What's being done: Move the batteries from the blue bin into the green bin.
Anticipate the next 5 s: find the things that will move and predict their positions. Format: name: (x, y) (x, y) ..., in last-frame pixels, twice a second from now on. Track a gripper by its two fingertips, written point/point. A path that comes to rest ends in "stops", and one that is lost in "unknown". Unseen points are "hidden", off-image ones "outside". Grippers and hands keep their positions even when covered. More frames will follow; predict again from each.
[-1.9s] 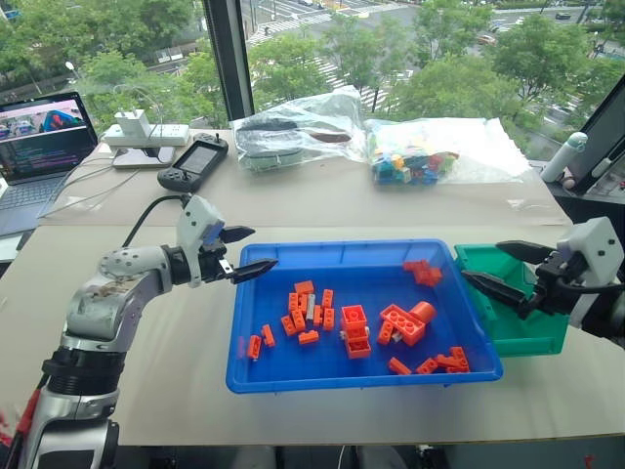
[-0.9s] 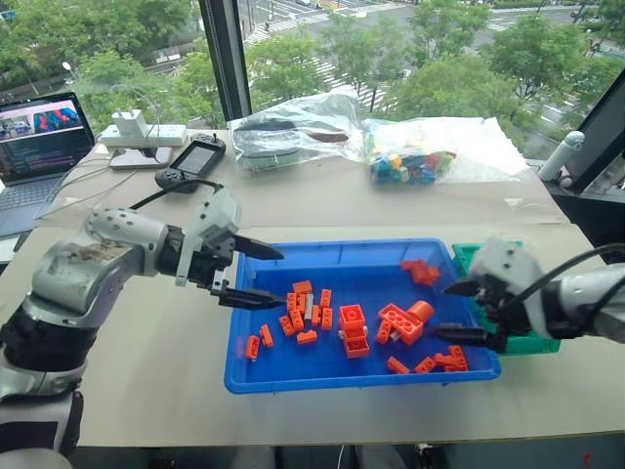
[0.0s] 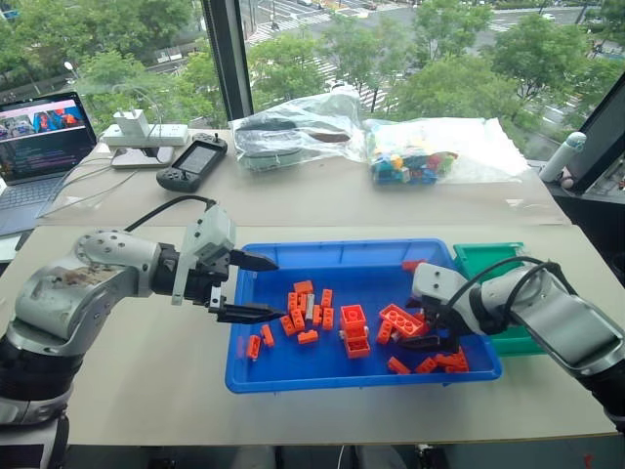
gray battery: (399, 330) (395, 329) (391, 326) (391, 326) (391, 326) (391, 326) (391, 326) (442, 305) (494, 284) (493, 300) hidden
long orange brick: (402, 323) (394, 288) (381, 265) stops
left gripper: (279, 268)/(285, 313) (281, 270)/(287, 315) (282, 272)/(288, 318) (285, 272)/(291, 318) (285, 273)/(290, 320) (285, 274)/(290, 320) (284, 274)/(289, 320) (294, 260)/(300, 309) (304, 247)/(311, 297) (308, 241)/(316, 291) (298, 252)/(305, 301)
right gripper: (405, 305)/(395, 342) (402, 276)/(393, 305) (398, 247)/(392, 274) (385, 285)/(386, 325) (404, 297)/(406, 339) (390, 294)/(388, 335) (385, 309)/(381, 345) (439, 289)/(431, 322) (494, 270)/(481, 299) (506, 263)/(489, 299) (434, 274)/(421, 311)

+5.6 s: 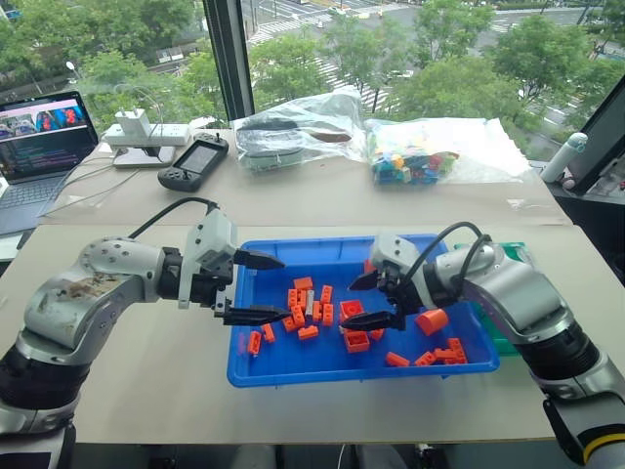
gray battery: (353, 328) (353, 328) (355, 327) (350, 326) (350, 326) (350, 330) (351, 337) (352, 343) stops
long orange brick: (381, 265) (381, 265) (381, 265) (367, 263) stops
stacked orange bricks: (353, 326) (356, 325) (420, 262) (402, 276) hidden hidden hidden (402, 276) hidden hidden (402, 276)
small orange brick: hidden (349, 317) (349, 317) (349, 317) (349, 317) (359, 304) (377, 282) (394, 261) (416, 252) stops
right gripper: (348, 287)/(340, 324) (351, 297)/(346, 316) (421, 234)/(412, 252) (422, 219)/(404, 253) (358, 273)/(351, 304) (360, 278)/(354, 300) (380, 266)/(373, 283) (399, 254)/(393, 266) (388, 272)/(384, 292) (347, 306)/(346, 338) (345, 330)/(344, 351)

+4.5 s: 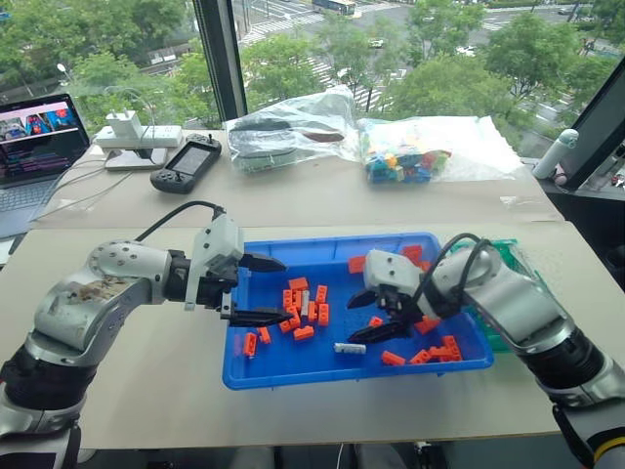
gray battery: (350, 348) (349, 347) (365, 300) (446, 283) (489, 300) hidden hidden (510, 306) stops
small orange brick: (326, 315) (326, 315) (326, 315) (326, 315) (326, 315) (326, 315) (326, 315) (326, 315) (327, 312) (340, 307) (357, 302)
small orange brick: (315, 311) (315, 311) (315, 311) (315, 311) (315, 311) (315, 311) (315, 311) (315, 311) (315, 309) (325, 307) (337, 305)
left gripper: (287, 268)/(294, 316) (286, 271)/(292, 319) (293, 264)/(297, 315) (302, 256)/(308, 307) (296, 256)/(302, 305) (260, 265)/(270, 309) stops
right gripper: (347, 306)/(346, 338) (345, 330)/(344, 351) (363, 295)/(358, 306) (446, 277)/(440, 288) (474, 256)/(463, 278) (346, 272)/(342, 308) (323, 288)/(320, 323) (314, 283)/(310, 317) (315, 296)/(310, 319) (316, 293)/(310, 319) (313, 286)/(306, 317)

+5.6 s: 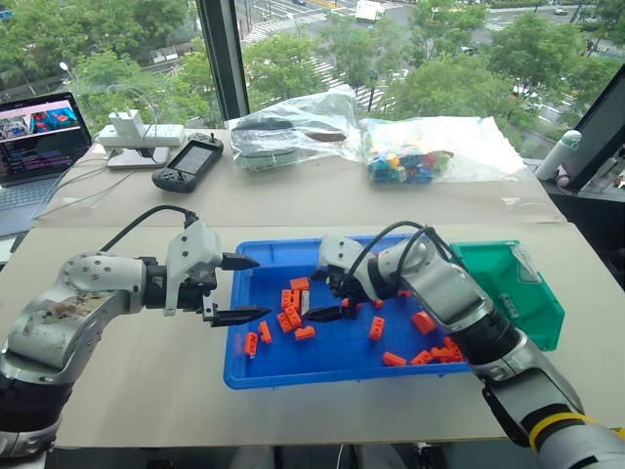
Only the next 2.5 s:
gray battery: (305, 303) (304, 302) (303, 301) (362, 262) (509, 258) (510, 309)
left gripper: (261, 264)/(271, 310) (260, 266)/(272, 311) (259, 267)/(270, 312) (265, 263)/(277, 309) (283, 251)/(297, 292) (267, 226)/(288, 262)
right gripper: (310, 278)/(302, 316) (306, 285)/(300, 317) (302, 288)/(295, 315) (364, 248)/(355, 277) (513, 245)/(494, 274) (534, 232)/(501, 260)

